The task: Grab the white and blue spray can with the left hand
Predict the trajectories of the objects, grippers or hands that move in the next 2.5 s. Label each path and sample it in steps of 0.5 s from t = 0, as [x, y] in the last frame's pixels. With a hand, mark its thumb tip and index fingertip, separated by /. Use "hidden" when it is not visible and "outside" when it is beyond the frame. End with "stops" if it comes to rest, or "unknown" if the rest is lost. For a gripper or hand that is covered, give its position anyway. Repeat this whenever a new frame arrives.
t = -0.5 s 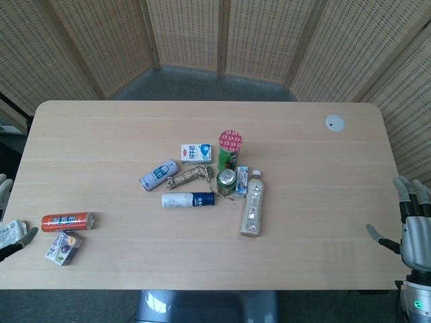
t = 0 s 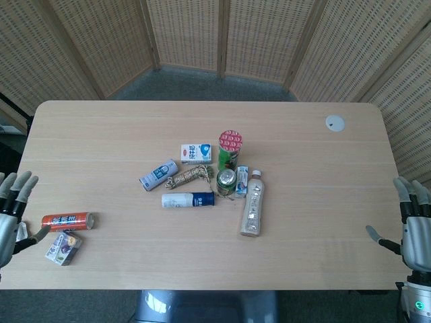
white and blue spray can: [188, 200] [188, 200] [188, 200] [188, 200] [184, 204] [177, 209]
left robot hand: [48, 227]/[36, 177] [105, 229]/[129, 188] [164, 231]/[189, 194] [179, 217]/[198, 185] [183, 214]/[195, 194] [184, 216]/[191, 201]

